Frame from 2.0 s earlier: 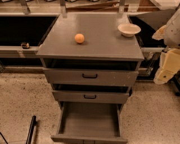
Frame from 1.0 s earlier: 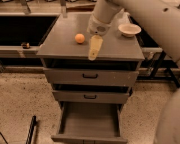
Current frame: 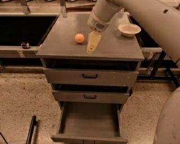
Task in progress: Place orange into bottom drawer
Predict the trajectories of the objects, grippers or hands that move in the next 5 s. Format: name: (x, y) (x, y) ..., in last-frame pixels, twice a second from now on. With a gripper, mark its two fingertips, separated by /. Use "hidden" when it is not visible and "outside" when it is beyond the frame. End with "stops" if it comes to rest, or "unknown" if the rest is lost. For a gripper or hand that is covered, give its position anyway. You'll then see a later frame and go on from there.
orange: (80, 39) (80, 39) (80, 39) (80, 39) (80, 38) (80, 37) (77, 37) (71, 38) (64, 47) (63, 45) (58, 42)
robot gripper: (89, 52)/(88, 23) (84, 43)/(87, 13) (79, 40)/(88, 14) (77, 41)/(87, 20) (76, 41)/(83, 28) (76, 39)/(79, 33) (72, 40)/(76, 33) (67, 42)/(70, 33) (60, 51)/(62, 42) (59, 50)/(61, 41) (55, 48)/(54, 37)

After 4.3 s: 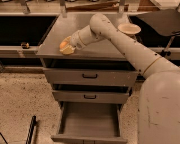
orange: (65, 46) (60, 43) (58, 49) (58, 59) (62, 64) (72, 73) (77, 80) (81, 87) (87, 95) (89, 100) (91, 102)
robot gripper: (60, 51)/(63, 42) (56, 49)/(56, 39) (55, 55)/(54, 44) (55, 65)/(53, 55) (59, 70)/(58, 60) (68, 78)/(69, 68) (72, 85)/(74, 75) (77, 92)/(79, 83) (83, 99)/(85, 91) (85, 104)/(87, 96) (87, 105)/(88, 98)

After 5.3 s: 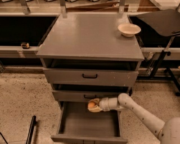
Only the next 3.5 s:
orange: (92, 105) (92, 112) (91, 113) (92, 114) (91, 116) (91, 118) (90, 123) (93, 124)
robot gripper: (88, 109)/(89, 102) (88, 116)/(89, 108) (88, 117)/(88, 109) (88, 118)/(89, 110) (88, 119)/(89, 112) (88, 122)/(89, 115) (87, 127)/(88, 120) (90, 131)/(90, 114)

